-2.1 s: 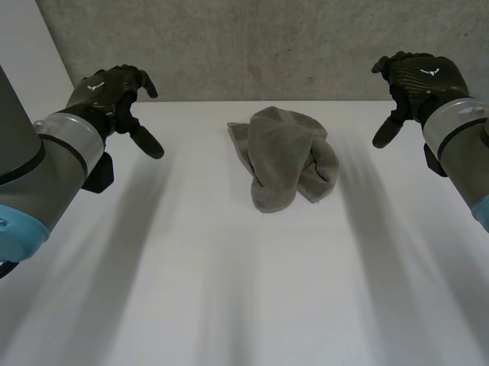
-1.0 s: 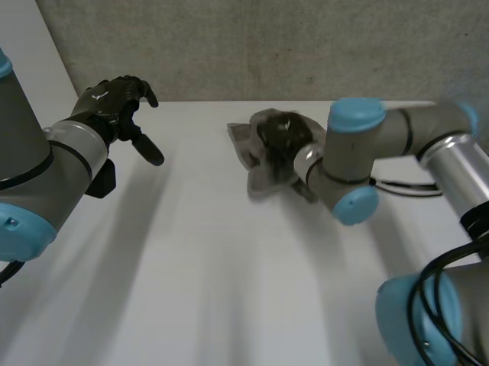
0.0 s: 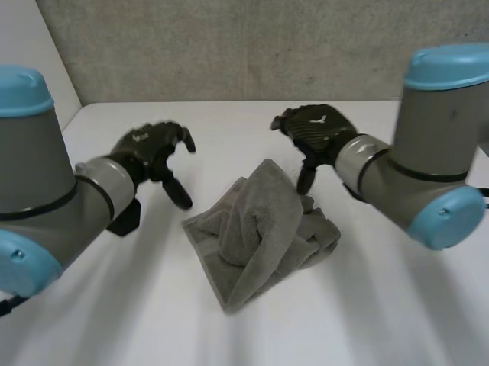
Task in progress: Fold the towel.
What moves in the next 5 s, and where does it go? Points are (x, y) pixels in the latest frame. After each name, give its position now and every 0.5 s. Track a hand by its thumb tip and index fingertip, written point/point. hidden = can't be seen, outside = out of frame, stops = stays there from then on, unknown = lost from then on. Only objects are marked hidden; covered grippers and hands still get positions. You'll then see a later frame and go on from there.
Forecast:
gray towel: (260, 233) (264, 250) (267, 255) (289, 233) (291, 236) (293, 240) (287, 232) (269, 216) (251, 200) (240, 203) (236, 206)
left hand: (187, 206)/(192, 150) (200, 312)/(215, 252) (224, 324)/(241, 265) (229, 311)/(245, 259) (236, 307)/(249, 266) (244, 302)/(256, 277) (232, 275)/(242, 258) (200, 237)/(208, 221) (168, 200)/(174, 184) (149, 198)/(155, 185) (163, 205)/(171, 192)
right hand: (302, 191)/(274, 127) (325, 222)/(292, 178) (319, 239)/(289, 211) (362, 195)/(350, 174) (364, 204)/(351, 183) (364, 203)/(351, 182) (363, 200)/(348, 179) (354, 195)/(336, 175) (346, 191)/(323, 170) (345, 189)/(318, 164) (345, 216)/(312, 175)

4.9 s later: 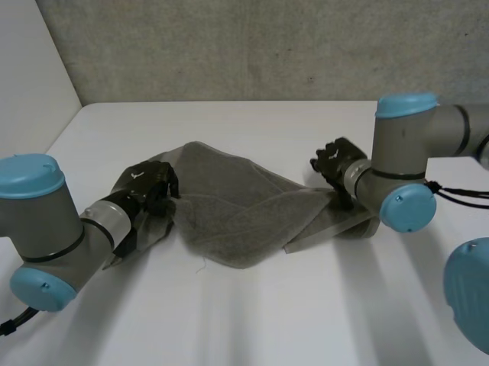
gray towel: (238, 207) (226, 203) (228, 206) (228, 206) (226, 201) (226, 200) (226, 199) (225, 197) (225, 191) (264, 145) (248, 103)
left hand: (168, 210)/(176, 197) (144, 187)/(150, 175) (145, 193)/(150, 181) (139, 194)/(145, 182) (125, 188)/(130, 178) (129, 191)/(134, 181) (130, 192)/(136, 182) (131, 192)/(137, 182) (131, 186)/(137, 175) (83, 111)/(102, 93) (86, 43)/(95, 34)
right hand: (345, 206)/(314, 165) (343, 258)/(304, 217) (345, 283)/(302, 244) (341, 291)/(298, 254) (329, 274)/(293, 239) (315, 249)/(285, 219) (312, 247)/(285, 219) (311, 236)/(287, 209) (313, 206)/(294, 177) (439, 70)/(413, 47) (376, 3)/(359, 0)

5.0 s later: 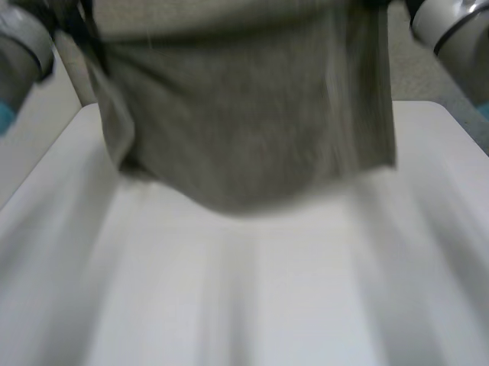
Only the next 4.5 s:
gray towel: (248, 103) (240, 152) (240, 181) (240, 187) (242, 186) (242, 189) (242, 184) (241, 169) (239, 152) (236, 135)
left hand: (86, 43)/(95, 34) (124, 163)/(133, 151) (134, 220)/(145, 206) (127, 230)/(136, 214) (124, 232)/(132, 215) (122, 232)/(130, 215) (118, 225)/(126, 208) (106, 196)/(115, 179) (95, 157)/(104, 141) (83, 118)/(93, 104)
right hand: (376, 3)/(359, 0) (368, 140)/(344, 122) (383, 192)/(363, 166) (390, 200)/(373, 173) (394, 205)/(379, 180) (388, 224)/(365, 195) (393, 225)/(365, 189) (407, 191)/(384, 161) (407, 161)/(385, 134) (407, 132)/(387, 107)

